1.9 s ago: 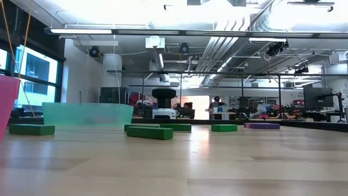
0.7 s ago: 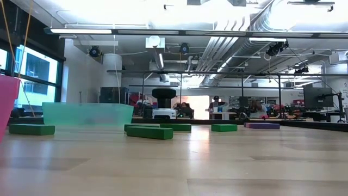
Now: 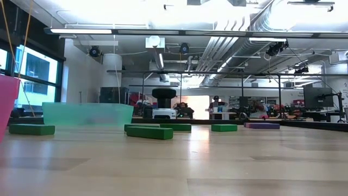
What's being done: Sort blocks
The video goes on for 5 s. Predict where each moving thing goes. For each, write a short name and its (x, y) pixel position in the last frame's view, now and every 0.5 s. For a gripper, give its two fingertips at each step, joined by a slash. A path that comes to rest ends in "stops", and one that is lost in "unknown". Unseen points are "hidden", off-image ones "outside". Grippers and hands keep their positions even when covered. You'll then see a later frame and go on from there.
purple block: (263, 126) (263, 126) (263, 126) (263, 126) (263, 126) (263, 126) (263, 126) (255, 127) (247, 128) (242, 128) (238, 128)
robot's left gripper: outside outside outside outside outside outside outside outside outside (142, 4)/outside (142, 5)/outside
robot's right gripper: outside outside outside outside (213, 7)/(209, 17) (249, 97)/(250, 98) (261, 124)/(267, 124) (258, 119)/(262, 124) (256, 133)/(256, 133) (243, 119)/(243, 120) (242, 125)/(239, 125)

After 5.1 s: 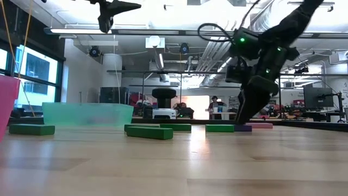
purple block: (237, 128) (232, 128) (231, 128) (231, 128) (220, 85) hidden hidden hidden hidden hidden (115, 11)
robot's left gripper: (142, 5)/outside (142, 5)/outside (141, 5)/outside (141, 5)/outside (142, 3)/outside outside outside outside outside outside (155, 7)/(154, 0)
robot's right gripper: (242, 129)/(239, 130) (232, 125)/(231, 127) (230, 114)/(228, 114) (241, 138)/(238, 137) (237, 111)/(237, 113) (205, 1)/(205, 4) outside outside outside outside (222, 24)/(224, 36)

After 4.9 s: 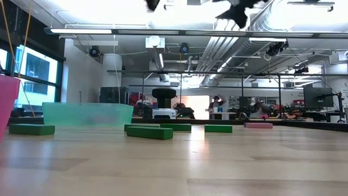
purple block: (152, 3) (29, 18) hidden hidden hidden hidden hidden hidden hidden hidden hidden
green block: (219, 128) (219, 128) (219, 128) (219, 128) (226, 117) (262, 62) hidden hidden hidden hidden hidden
robot's left gripper: outside (1, 18)/outside outside outside outside (126, 2)/outside (162, 28)/(165, 18) (167, 42)/(170, 33) (170, 37)/(174, 26) (171, 35)/(177, 22) (171, 36)/(177, 22)
robot's right gripper: (212, 3)/(212, 17) (222, 43)/(223, 52) (225, 54)/(221, 61) (217, 123)/(214, 124) (218, 144)/(218, 143) (248, 66)/(247, 71) outside outside outside (258, 101)/(262, 100) (260, 123)/(260, 123)

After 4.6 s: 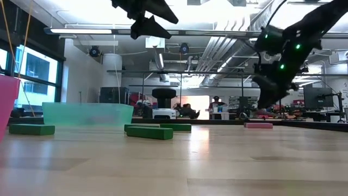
pink block: (258, 125) (258, 125) (258, 125) (246, 125) (228, 127) (228, 127) (225, 127) (223, 127) (223, 127) (223, 127) (214, 101)
robot's left gripper: (171, 35)/(177, 22) (171, 36)/(177, 22) (170, 36)/(177, 22) (169, 38)/(175, 23) (169, 38)/(175, 24) (169, 39)/(174, 24) (170, 37)/(176, 23) (172, 38)/(178, 26) (156, 19)/(160, 6) (143, 23)/(144, 13) (139, 28)/(139, 17)
robot's right gripper: (258, 108)/(263, 108) (259, 127)/(259, 127) (248, 116)/(248, 116) (252, 128)/(252, 128) (211, 95)/(212, 96) (244, 132)/(240, 132) (242, 133)/(242, 133) (232, 110)/(232, 110) (206, 91)/(211, 94) (209, 132)/(225, 133) (217, 133)/(220, 133)

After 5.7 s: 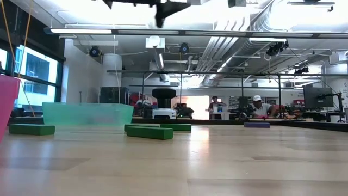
pink block: hidden hidden hidden (162, 4) (132, 57) (103, 111) hidden hidden hidden hidden hidden
purple block: (257, 125) (257, 125) (257, 125) (257, 125) (257, 125) (257, 125) (258, 125) (249, 125) stops
robot's left gripper: (189, 5)/outside outside outside (166, 6)/(167, 1) (107, 94)/(110, 93) (96, 104)/(103, 103) (106, 71)/(114, 65) (116, 43)/(122, 35) stops
robot's right gripper: outside outside outside (206, 5)/(212, 16) (232, 76)/(238, 78) (247, 117)/(249, 117) (255, 126)/(256, 125) (248, 120)/(248, 120) (236, 111)/(238, 111) (246, 127)/(249, 123) (243, 127)/(244, 127)

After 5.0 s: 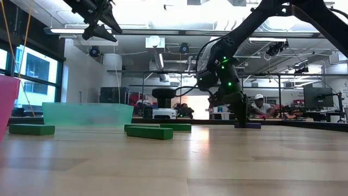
purple block: (247, 125) (238, 116) (190, 41) hidden hidden hidden hidden hidden hidden hidden (61, 4)
robot's left gripper: (117, 42)/(122, 34) (117, 42)/(122, 34) (127, 35)/(128, 26) (166, 3)/outside (171, 3)/outside outside outside outside (139, 9)/(138, 5) (116, 25)/(115, 22) (66, 2)/outside
robot's right gripper: (243, 127)/(244, 127) (236, 120)/(237, 120) (188, 49)/(190, 51) outside outside outside outside outside outside outside outside

